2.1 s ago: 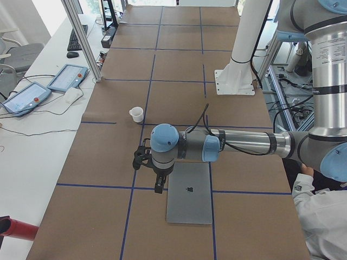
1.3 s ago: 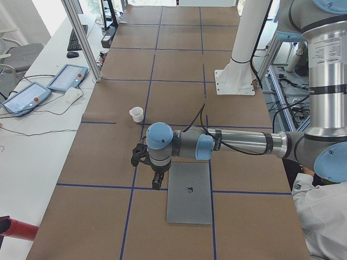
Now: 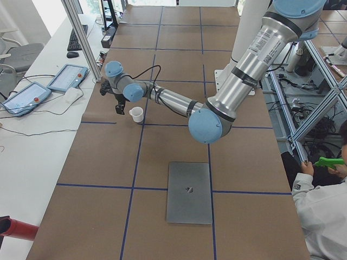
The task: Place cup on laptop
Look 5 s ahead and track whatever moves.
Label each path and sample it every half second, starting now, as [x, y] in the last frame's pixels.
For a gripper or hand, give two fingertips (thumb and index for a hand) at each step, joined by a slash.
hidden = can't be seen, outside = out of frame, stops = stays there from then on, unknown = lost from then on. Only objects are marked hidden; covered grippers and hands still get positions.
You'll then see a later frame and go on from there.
white cup with handle: [137, 114] [137, 114] [137, 114] [137, 114] [139, 121] [145, 141] [151, 161] [165, 175] [174, 184] [181, 190] [184, 189]
green handheld tool: [329, 162] [324, 159] [323, 156] [325, 155] [327, 154] [328, 154] [329, 154] hidden hidden hidden hidden
human hand on the right: [334, 165]/[328, 169] [329, 160]/[323, 164] [328, 158]/[322, 161] [330, 156]/[324, 159] [331, 155]/[326, 158] [332, 156]/[327, 159] [332, 156]/[327, 159] outside outside outside outside
robot's left gripper: [123, 114]/[129, 102] [123, 113]/[129, 103] [127, 118]/[132, 109] [130, 118]/[132, 114] [130, 116]/[131, 115] [131, 129]/[133, 127] [141, 163]/[142, 160] [155, 180]/[156, 177] [164, 186]/[164, 183] [169, 193]/[170, 190] [173, 195]/[173, 191]

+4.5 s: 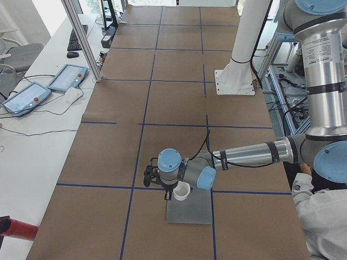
white cup with handle: [181, 191] [184, 189] [186, 188] stops
robot's left gripper: [169, 193]/[170, 190] [173, 194]/[173, 191] [177, 190]/[177, 187] [177, 193]/[178, 180] [168, 188]/[171, 171] [162, 198]/[167, 179] [163, 193]/[168, 174] [165, 190]/[169, 171] [166, 190]/[170, 171] [167, 191]/[171, 171] [170, 192]/[173, 172]

